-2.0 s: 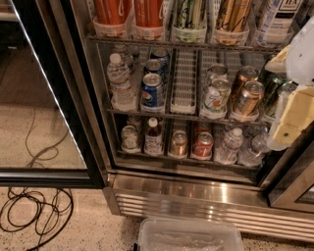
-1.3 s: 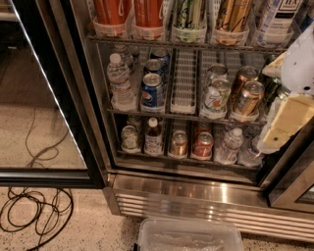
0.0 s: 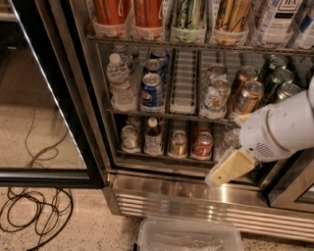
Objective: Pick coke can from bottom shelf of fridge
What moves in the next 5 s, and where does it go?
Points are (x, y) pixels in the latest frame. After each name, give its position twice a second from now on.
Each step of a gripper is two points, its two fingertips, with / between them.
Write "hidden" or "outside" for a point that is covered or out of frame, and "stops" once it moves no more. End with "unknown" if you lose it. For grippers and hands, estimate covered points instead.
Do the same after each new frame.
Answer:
robot gripper: (208, 182)/(235, 120) (185, 193)/(219, 139) (177, 187)/(215, 138) (173, 187)/(213, 141) (169, 187)/(211, 147) (166, 189)/(209, 155) (162, 190)/(207, 162) (163, 189)/(208, 166) (164, 188)/(208, 167) (164, 186)/(208, 167) (164, 184)/(208, 166)

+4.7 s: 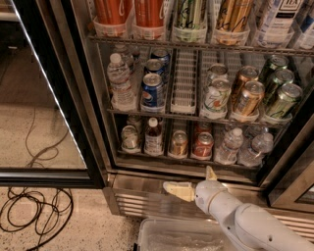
robot gripper: (164, 185)/(208, 167) (164, 183)/(208, 166) (168, 178)/(211, 164) (174, 171)/(214, 162) (180, 164)/(218, 159) (181, 162)/(218, 157) (185, 159)/(218, 154) (186, 155)/(217, 151) (187, 151)/(217, 148) (190, 147)/(219, 145) (191, 143)/(219, 142)

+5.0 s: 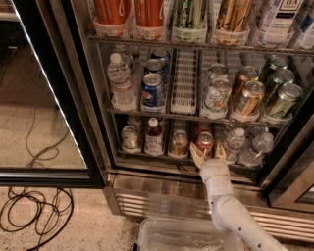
red coke can: (204, 145) (204, 144) (203, 144) (203, 144) (205, 145) (209, 142) (213, 144) (216, 149) (224, 158) (228, 166) (225, 170)
robot gripper: (191, 143)/(219, 142) (191, 141)/(217, 141) (191, 139)/(215, 139) (192, 138)/(215, 138) (194, 138)/(217, 140) (198, 135)/(222, 137) (201, 136)/(226, 138) (205, 141)/(230, 142) (212, 150)/(238, 151) (217, 157)/(243, 158) (213, 161)/(239, 162)

